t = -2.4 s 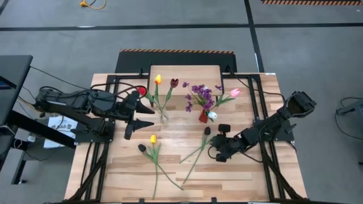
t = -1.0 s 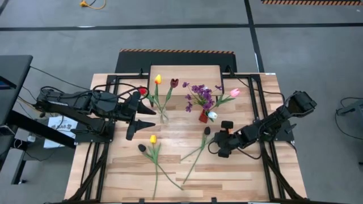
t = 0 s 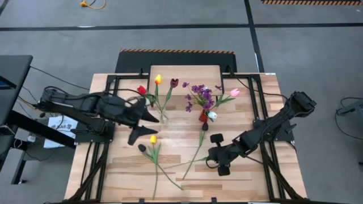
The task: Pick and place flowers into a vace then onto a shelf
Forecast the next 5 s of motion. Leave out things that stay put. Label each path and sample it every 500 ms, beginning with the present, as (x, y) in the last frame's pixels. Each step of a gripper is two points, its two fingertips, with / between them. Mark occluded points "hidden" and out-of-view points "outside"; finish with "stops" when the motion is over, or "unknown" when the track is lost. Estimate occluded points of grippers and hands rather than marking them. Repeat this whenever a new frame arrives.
orange tulip: (196, 161) (192, 166) (198, 157) (201, 151) (200, 150) (199, 148) (199, 147) (198, 148) (197, 150) (197, 154) (193, 151)
robot's left gripper: (159, 122)/(158, 131) (171, 145)/(170, 154) (179, 151)/(177, 160) (182, 151)/(181, 159) (182, 148)/(180, 157) (181, 147)/(180, 156) (179, 151)/(179, 152) (179, 152)/(179, 152) (180, 152)/(180, 152) (178, 154)/(178, 154) (174, 151)/(174, 151)
robot's right gripper: (208, 159)/(208, 159) (206, 163)/(206, 163) (204, 157)/(204, 157) (201, 151)/(201, 151) (200, 151)/(200, 151) (199, 148)/(199, 148) (199, 148)/(199, 148) (199, 148)/(199, 148) (196, 151)/(196, 148) (197, 159)/(195, 149) (198, 167)/(194, 156)

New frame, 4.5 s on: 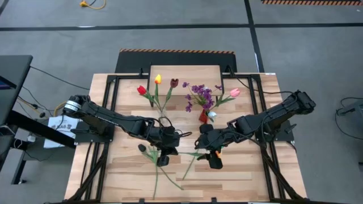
orange tulip: (197, 154) (193, 151) (185, 142) (172, 134) (152, 148) (144, 158) (151, 164) (156, 164) stops
robot's left gripper: (178, 154)/(178, 154) (174, 151)/(174, 151) (166, 144)/(166, 144) (150, 136)/(150, 136) (139, 144)/(139, 144) (134, 156)/(134, 156) (141, 156)/(141, 156) (146, 155)/(146, 155) stops
robot's right gripper: (197, 159)/(195, 149) (198, 167)/(194, 156) (203, 168)/(199, 157) (202, 170)/(198, 160) (188, 177)/(185, 168) (157, 178)/(157, 171) (153, 163)/(153, 157) (150, 154)/(150, 149) (149, 157)/(149, 151) (147, 156)/(147, 150) (147, 160)/(147, 154)

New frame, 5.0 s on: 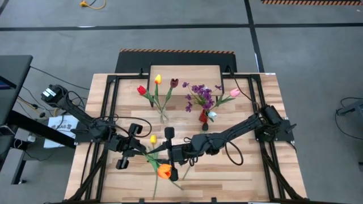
orange tulip: (156, 164) (156, 163) (155, 157) (152, 154) (150, 152) (150, 152) (150, 152) (153, 151) (159, 146) stops
robot's left gripper: (146, 155)/(146, 155) (146, 154)/(146, 154) (148, 153)/(148, 153) (155, 152)/(155, 152) (156, 151)/(156, 151) (155, 150)/(155, 150) (155, 150)/(155, 150) (156, 149)/(156, 149) (154, 144)/(154, 144) (153, 143)/(153, 143) (154, 149)/(154, 149)
robot's right gripper: (147, 160)/(147, 154) (147, 158)/(147, 154) (147, 157)/(147, 157) (147, 154)/(147, 154) (148, 152)/(148, 152) (148, 152)/(148, 152) (148, 152)/(148, 152) (149, 154)/(149, 149) (156, 160)/(156, 151) (160, 162)/(159, 153) (154, 153)/(154, 146)

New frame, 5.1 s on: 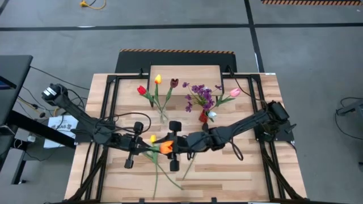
orange tulip: (159, 148) (159, 150) (159, 145) (159, 146) (158, 146) (158, 146) (158, 146) (158, 146) (157, 144) (156, 142) (154, 142)
robot's left gripper: (155, 150)/(155, 150) (156, 149)/(156, 149) (157, 146)/(157, 146) (159, 144)/(158, 150) (159, 143)/(157, 153) (159, 142)/(158, 150) (158, 147)/(158, 147) (158, 146)/(158, 146) (158, 145)/(158, 145) (155, 143)/(155, 143) (153, 143)/(153, 143)
robot's right gripper: (153, 150)/(153, 143) (152, 152)/(151, 145) (151, 146)/(151, 146) (153, 148)/(153, 148) (155, 148)/(155, 148) (155, 148)/(155, 148) (155, 148)/(155, 147) (157, 149)/(157, 146) (164, 154)/(164, 144) (176, 154)/(176, 145) (199, 151)/(201, 144)

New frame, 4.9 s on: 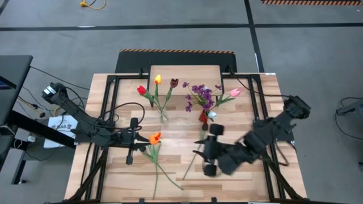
orange tulip: (154, 142) (158, 139) (155, 121) (156, 116) (157, 111) (156, 107) (156, 103) (159, 108) (163, 114) stops
robot's left gripper: (154, 143)/(154, 143) (156, 140)/(156, 140) (160, 124)/(160, 124) (160, 118)/(160, 118) (160, 106)/(160, 106) (157, 100)/(157, 100) (155, 101)/(155, 101) (156, 101)/(157, 106) (152, 103)/(153, 110) (150, 103)/(150, 109) (146, 115)/(145, 122)
robot's right gripper: (193, 150)/(194, 143) (214, 157)/(215, 151) (217, 152)/(218, 147) (208, 155)/(208, 150) (201, 158)/(201, 154) (201, 159)/(201, 155) (201, 159)/(201, 154) (201, 159)/(201, 154) (201, 159)/(201, 154) (200, 156)/(200, 151) (195, 164)/(195, 160)

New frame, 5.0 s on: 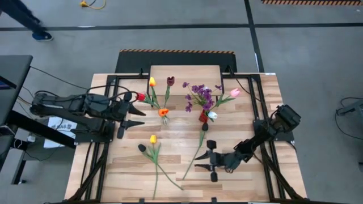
black tulip: (199, 148) (199, 148) (199, 148) (198, 148) (198, 147) (199, 147) (200, 147) (202, 151) (208, 162) (199, 159) (188, 151)
robot's left gripper: (146, 115)/(145, 122) (145, 122)/(143, 129) (144, 124)/(142, 131) (144, 124)/(142, 132) (144, 125)/(142, 132) (144, 125)/(142, 132) (144, 125)/(142, 132) (144, 125)/(142, 132) (146, 126)/(145, 133) (151, 129)/(149, 135) (153, 129)/(151, 136)
robot's right gripper: (195, 164)/(195, 160) (197, 148)/(198, 144) (202, 142)/(204, 140) (200, 137)/(203, 135) (201, 139)/(203, 137) (200, 138)/(203, 136) (202, 137)/(204, 136) (204, 139)/(204, 139) (203, 149)/(203, 149) (193, 151)/(193, 151) (179, 145)/(179, 145)

